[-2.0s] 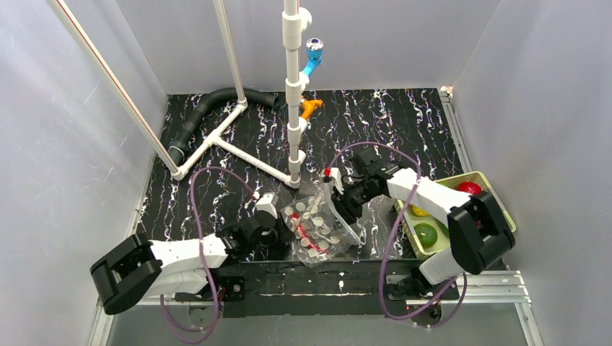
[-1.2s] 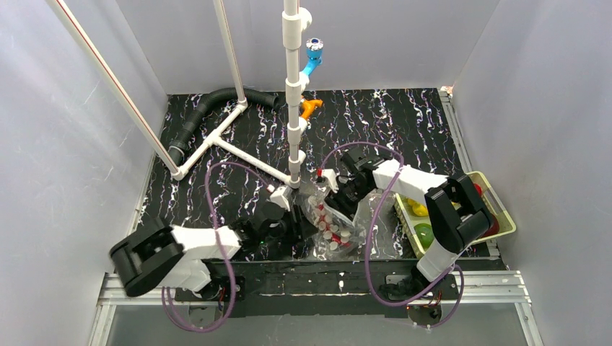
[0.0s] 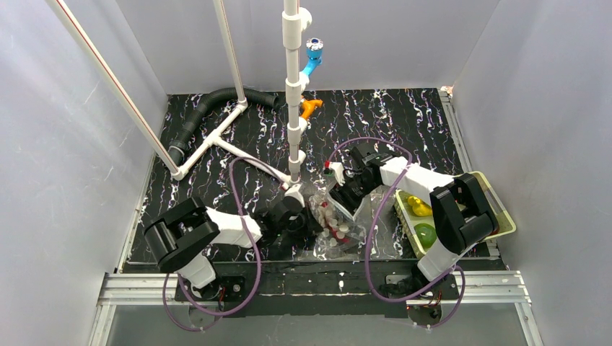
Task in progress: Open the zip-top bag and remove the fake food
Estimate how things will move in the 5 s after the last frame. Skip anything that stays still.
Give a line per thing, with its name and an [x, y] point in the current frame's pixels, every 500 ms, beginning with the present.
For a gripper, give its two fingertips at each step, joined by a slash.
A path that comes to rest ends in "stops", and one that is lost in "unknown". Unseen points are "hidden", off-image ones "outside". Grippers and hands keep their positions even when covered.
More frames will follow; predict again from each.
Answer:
clear dotted zip-top bag: [333, 224] [332, 223] [331, 225] [334, 224] [336, 221] [337, 218] [334, 217] [325, 218] [316, 219] [307, 220] [302, 218]
red toy chili pepper: [333, 227] [332, 228] [333, 234] [333, 235] [340, 231] [344, 226] [347, 222] [348, 219] [350, 216] [353, 212] [360, 205]
robot's left gripper: [321, 228]/[322, 228] [329, 225]/[329, 225] [325, 225]/[326, 225] [328, 224]/[329, 224] [327, 226]/[328, 226] [333, 225]/[333, 225] [332, 225]/[332, 225] [313, 226]/[314, 226] [291, 223]/[292, 223] [275, 228]/[275, 228] [271, 227]/[272, 227]
robot's right gripper: [336, 224]/[342, 215] [337, 228]/[343, 220] [334, 236]/[337, 229] [333, 233]/[337, 223] [340, 213]/[346, 207] [331, 219]/[339, 210] [333, 216]/[336, 213] [337, 204]/[339, 202] [339, 208]/[340, 205] [344, 203]/[346, 200] [353, 197]/[355, 193]

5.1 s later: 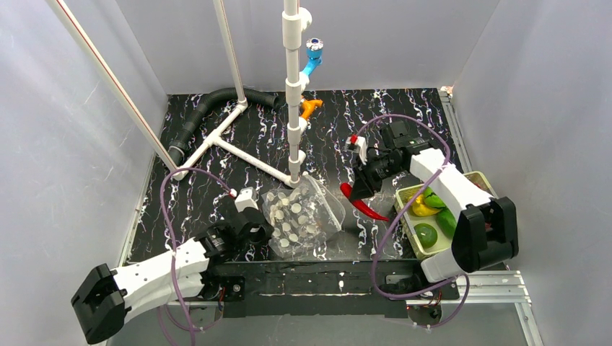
red toy chili pepper: [361, 205] [380, 202] [394, 200] [405, 201] [423, 206] [426, 219] [416, 220] stops
robot's left gripper: [272, 227]/[272, 227] [267, 227]/[270, 226] [260, 226]/[271, 224] [251, 227]/[271, 223] [248, 227]/[270, 223] [247, 227]/[270, 223] [248, 223]/[273, 220] [237, 203]/[264, 202] [211, 189]/[242, 186] [212, 194]/[242, 192] [209, 195]/[238, 194]
robot's right gripper: [349, 198]/[351, 194] [368, 193]/[370, 189] [386, 190]/[388, 187] [397, 190]/[400, 186] [417, 193]/[423, 190] [418, 209]/[422, 206] [411, 215]/[431, 201] [410, 193]/[432, 179] [404, 176]/[425, 165] [401, 169]/[420, 157] [402, 166]/[421, 155]

